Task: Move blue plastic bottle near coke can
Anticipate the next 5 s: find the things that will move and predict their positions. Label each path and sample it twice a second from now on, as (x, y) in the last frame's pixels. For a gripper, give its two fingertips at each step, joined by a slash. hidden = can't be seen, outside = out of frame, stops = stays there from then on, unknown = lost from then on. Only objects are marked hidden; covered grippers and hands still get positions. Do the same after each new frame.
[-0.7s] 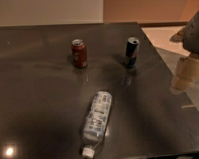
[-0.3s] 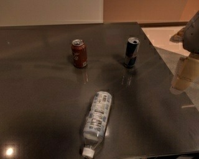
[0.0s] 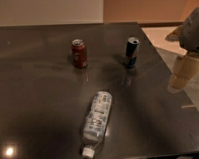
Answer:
plastic bottle with blue label: (98, 121) (98, 121) (98, 121) (98, 121) (98, 121) (98, 121) (98, 121) (98, 121) (97, 119) (97, 112) (92, 94)
robot gripper: (166, 39)/(172, 92) (146, 37)/(159, 91) (122, 43)/(147, 96) (98, 53)/(135, 105) (79, 71)/(130, 116) (66, 94)/(129, 129) (63, 113)/(128, 137) (65, 126)/(123, 140) (74, 127)/(114, 136) (81, 121)/(107, 126) (76, 103)/(101, 108)

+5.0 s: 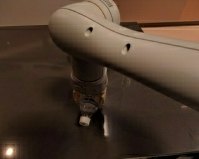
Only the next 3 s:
plastic bottle with blue label: (92, 94) (86, 81) (84, 76) (84, 74) (83, 72) (83, 73) (83, 74)
robot gripper: (76, 103)/(101, 108) (71, 90)/(94, 95) (70, 83)/(90, 89) (69, 80)/(89, 86) (69, 77)/(87, 83) (67, 75)/(91, 83) (59, 69)/(103, 83)

